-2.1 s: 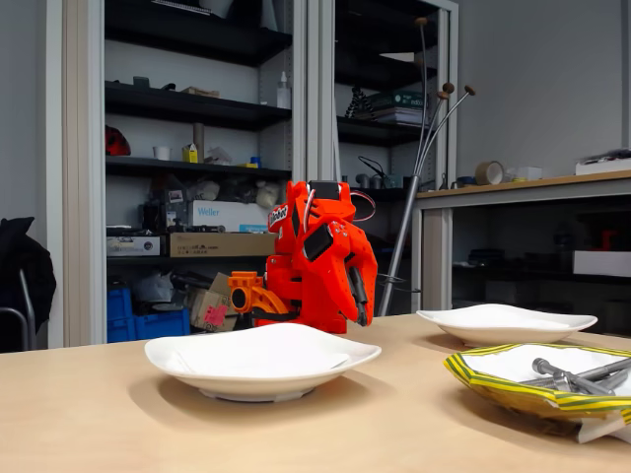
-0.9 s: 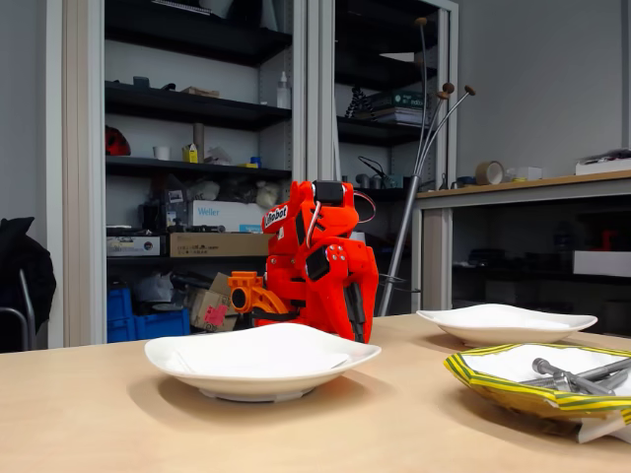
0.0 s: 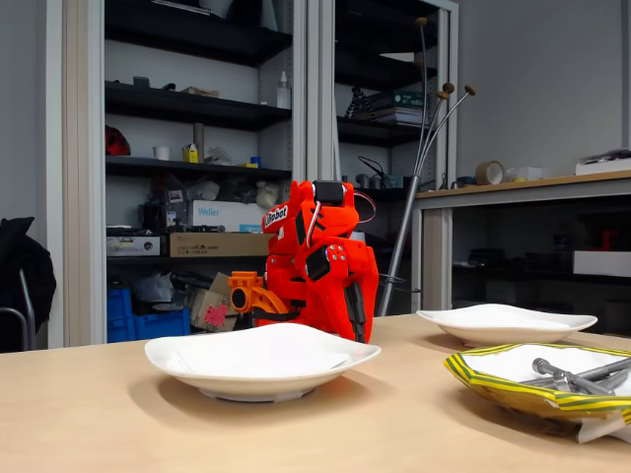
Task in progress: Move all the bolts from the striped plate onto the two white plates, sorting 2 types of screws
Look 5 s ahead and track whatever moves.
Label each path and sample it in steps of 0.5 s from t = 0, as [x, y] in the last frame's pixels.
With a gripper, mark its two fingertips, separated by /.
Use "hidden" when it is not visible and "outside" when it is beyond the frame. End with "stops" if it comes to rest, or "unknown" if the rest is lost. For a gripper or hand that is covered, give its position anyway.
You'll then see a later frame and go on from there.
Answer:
long steel bolt: [576, 380] [576, 380] [576, 380] [576, 380] [576, 380] [589, 380] [597, 367] [602, 356] [595, 370] [586, 374] [595, 336]
long steel bolt: [597, 373] [597, 373] [597, 373] [597, 373] [597, 373] [603, 376] [605, 371] [610, 361] [603, 372] [595, 376] [592, 378]
gripper: [362, 350]/[362, 350] [371, 305]/[371, 305] [490, 271]/[482, 271] [576, 331]/[539, 339] [579, 363]/[554, 370] [576, 387]/[575, 387] [575, 368]/[574, 368] [574, 354]/[574, 354] [568, 376]/[568, 376] [562, 380]/[562, 380] [567, 331]/[567, 331]

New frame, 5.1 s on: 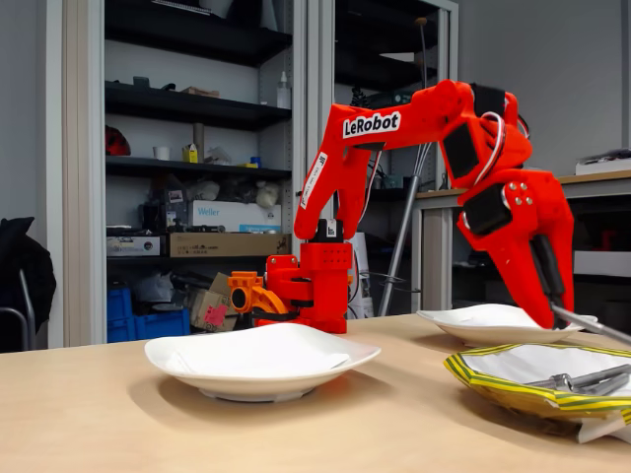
long steel bolt: [597, 327] [529, 310] [363, 291] [277, 347] [266, 363] stops
short steel bolt: [548, 384] [548, 384] [548, 384] [548, 384] [548, 384] [548, 384] [548, 384] [548, 382] [544, 373] [559, 292] [534, 286]
short steel bolt: [552, 384] [552, 384] [552, 384] [552, 384] [552, 384] [552, 384] [552, 384] [540, 380] [532, 377] stops
gripper: [566, 325]/[566, 325] [508, 311]/[508, 311] [363, 279]/[362, 279] [269, 322]/[263, 322] [365, 319]/[339, 317] [563, 320]/[552, 315] [575, 369]/[562, 369] [584, 390]/[579, 390] [580, 373]/[579, 373] [588, 293]/[587, 293] [566, 280]/[565, 280]

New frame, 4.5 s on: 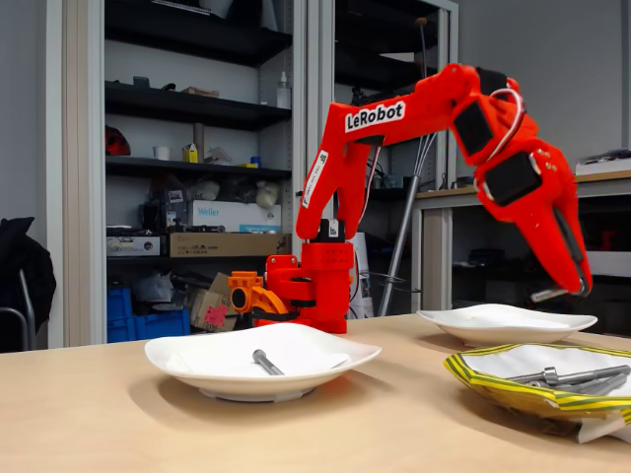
short steel bolt: [559, 292] [534, 286] hidden hidden hidden hidden hidden hidden hidden hidden hidden
short steel bolt: [532, 377] [532, 377] [532, 377] [532, 377] [535, 377] [537, 377] [539, 377] [543, 378] [548, 378] [551, 378] [553, 378]
gripper: [588, 293]/[587, 293] [566, 280]/[565, 280] [524, 297]/[512, 303] [602, 286]/[593, 291] [582, 322]/[579, 317] [565, 372]/[560, 371] [563, 378]/[563, 378] [549, 366]/[549, 366] [554, 364]/[555, 362] [519, 398]/[519, 398] [534, 397]/[535, 398]

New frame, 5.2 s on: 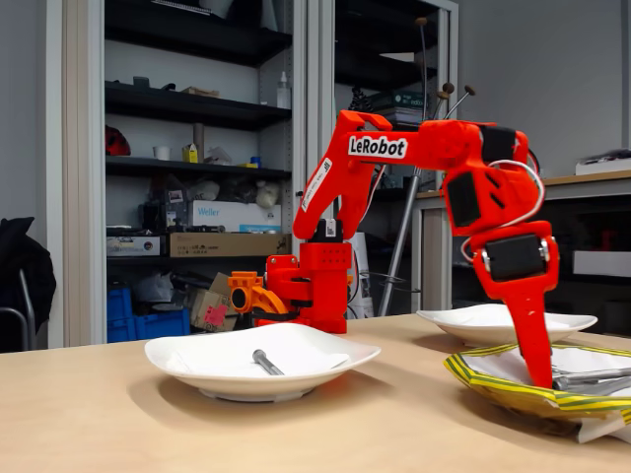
short steel bolt: [554, 378] [557, 379] [554, 362] [545, 327] [528, 298] hidden hidden hidden hidden hidden hidden
long steel bolt: [597, 376] [610, 375] [606, 377] [601, 377] [601, 377] [601, 377] [601, 377] [601, 377] [601, 377] [597, 378] [561, 345]
long steel bolt: [589, 382] [595, 380] [591, 381] [589, 381] [589, 381] [589, 381] [589, 381] [589, 381] [589, 381] [585, 380] [576, 383]
long steel bolt: [595, 391] [595, 391] [595, 391] [595, 391] [595, 391] [595, 391] [595, 391] [595, 391] [595, 391] [592, 393] [581, 392]
gripper: [546, 391]/[547, 393] [563, 384]/[563, 385] [557, 365]/[557, 365] [554, 330]/[554, 330] [527, 296]/[527, 296] [529, 294]/[512, 299] [579, 299]/[575, 297] outside outside [629, 389]/[629, 389] [586, 346]/[586, 346]

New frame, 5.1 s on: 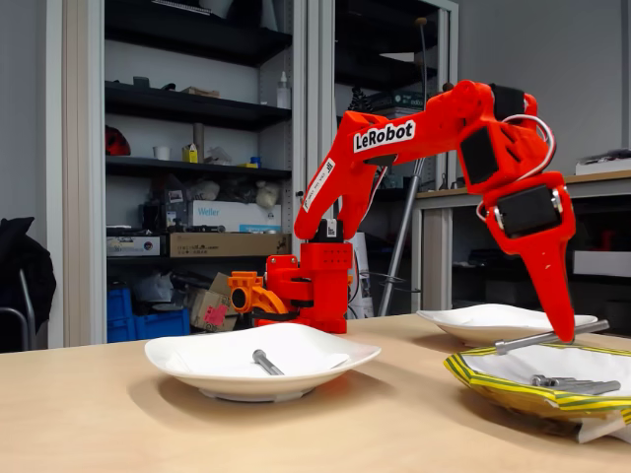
long steel bolt: [552, 337] [448, 322] [344, 307] [272, 338] [279, 360] [276, 370] stops
long steel bolt: [574, 384] [574, 384] [574, 384] [574, 384] [574, 384] [574, 384] [574, 384] [574, 384] [572, 384] [565, 381] [569, 366]
gripper: [576, 339]/[576, 339] [537, 327]/[537, 327] [382, 302]/[382, 302] [274, 343]/[274, 343] [348, 345]/[343, 350] [486, 304]/[487, 299] [559, 359]/[563, 358] [549, 389]/[563, 387] [527, 400]/[536, 400] [531, 393]/[532, 393] [535, 362]/[536, 362]

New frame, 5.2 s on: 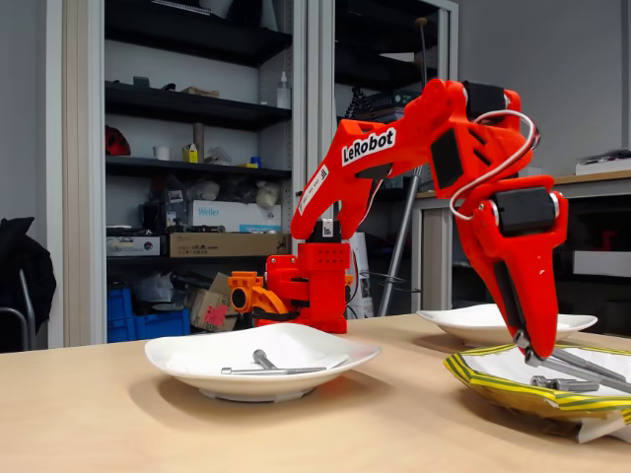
long steel bolt: [571, 360] [574, 386] [576, 386] [573, 384] [568, 377] [549, 319] [522, 361] [515, 380] [523, 384] [536, 388] [544, 389]
long steel bolt: [584, 374] [586, 392] stops
short steel bolt: [572, 385] [572, 385] [572, 385] [572, 385] [570, 386] [554, 381] stops
gripper: [537, 359]/[538, 358] [546, 395]/[550, 395] [548, 387]/[552, 387] [546, 381]/[546, 381] [541, 372]/[541, 372] [528, 305]/[528, 305] [509, 294]/[509, 294] [523, 329]/[524, 328] [524, 363]/[508, 365] [530, 372]/[525, 373] [520, 398]/[514, 400]

